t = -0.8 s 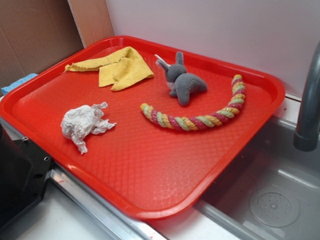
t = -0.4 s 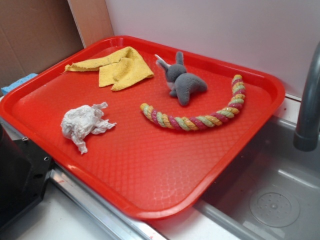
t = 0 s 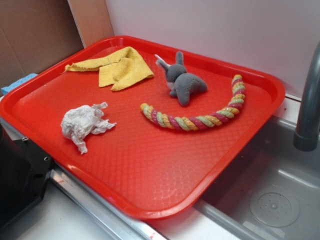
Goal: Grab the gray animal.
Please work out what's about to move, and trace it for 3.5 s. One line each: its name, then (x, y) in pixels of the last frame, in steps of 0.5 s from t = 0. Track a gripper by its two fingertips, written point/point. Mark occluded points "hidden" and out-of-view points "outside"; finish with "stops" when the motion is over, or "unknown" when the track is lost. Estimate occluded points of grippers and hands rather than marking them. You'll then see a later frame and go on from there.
gray plush bunny: (182, 80) (182, 80) (182, 80) (182, 80) (183, 82) (178, 79) (139, 46) (86, 14)
robot's right gripper: outside (62, 22)/(112, 9) (118, 45)/(157, 25) (156, 80)/(191, 62) (168, 94)/(201, 79) (172, 93)/(196, 83) (137, 61)/(165, 58) (93, 24)/(118, 24)

